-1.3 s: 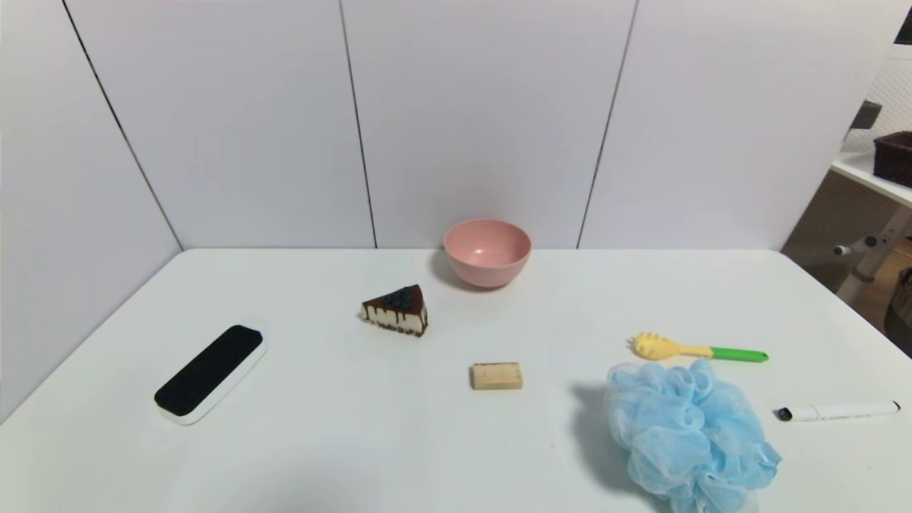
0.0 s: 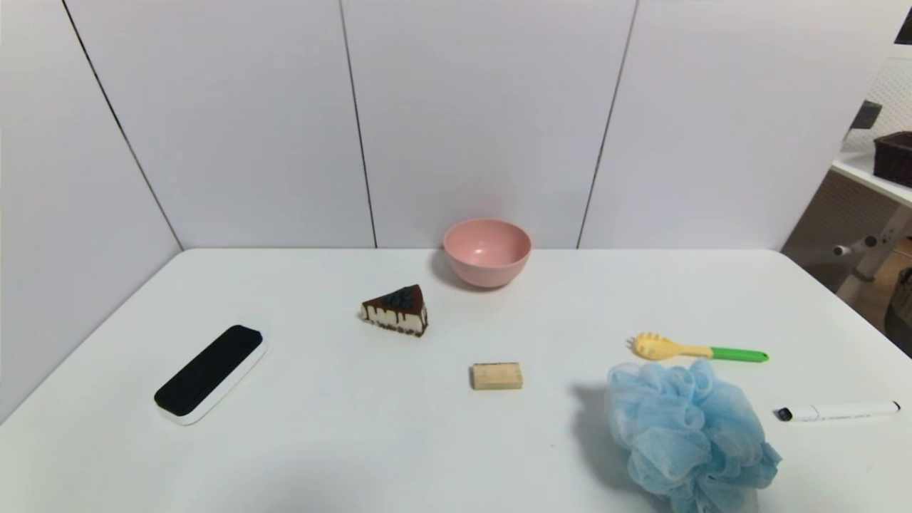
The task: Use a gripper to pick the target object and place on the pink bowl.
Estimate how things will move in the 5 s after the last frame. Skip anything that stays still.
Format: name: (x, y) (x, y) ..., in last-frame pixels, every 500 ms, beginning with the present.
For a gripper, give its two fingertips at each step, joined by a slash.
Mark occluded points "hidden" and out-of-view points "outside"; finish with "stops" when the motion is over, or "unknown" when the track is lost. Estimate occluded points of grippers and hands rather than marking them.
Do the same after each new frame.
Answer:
blue mesh bath sponge: (691, 436) (691, 436) (691, 436) (691, 436) (690, 441) (691, 446) (692, 448) (694, 447) (676, 358) (603, 195) (520, 170)
robot's right gripper: outside (756, 402)/(820, 348) (663, 404)/(728, 358) (660, 402)/(731, 358) (674, 433)/(745, 386) (659, 453)/(726, 409) (667, 469)/(717, 436) (684, 454)/(710, 438) (676, 363)/(700, 351) (593, 194)/(615, 189) (508, 169)/(525, 166)

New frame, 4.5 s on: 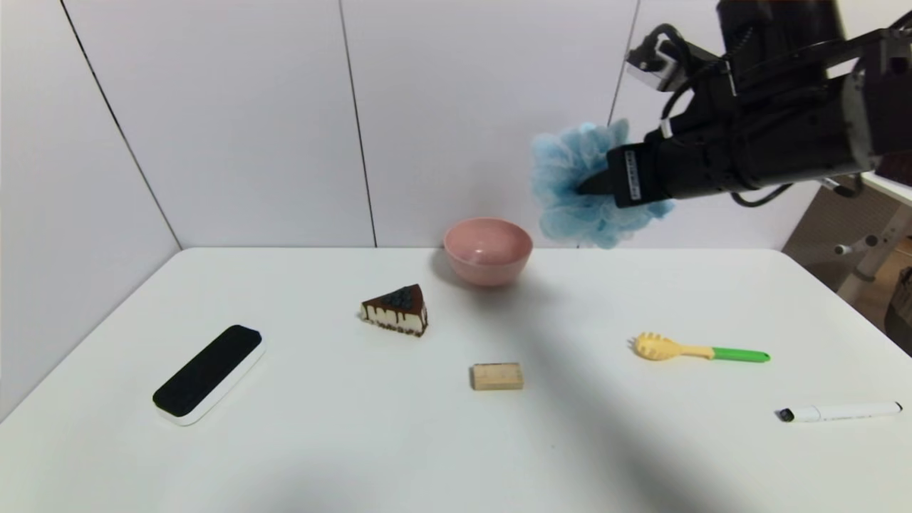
blue mesh bath sponge: (598, 184) (518, 172) (483, 208) (484, 217) (488, 226) (491, 234) stops
robot's right gripper: (585, 188)/(607, 183) (505, 170)/(521, 167) (488, 209)/(491, 208) (478, 217)/(504, 212) (489, 219)/(531, 210) (509, 202)/(562, 192) (658, 264)/(733, 247) (861, 440)/outside outside outside outside

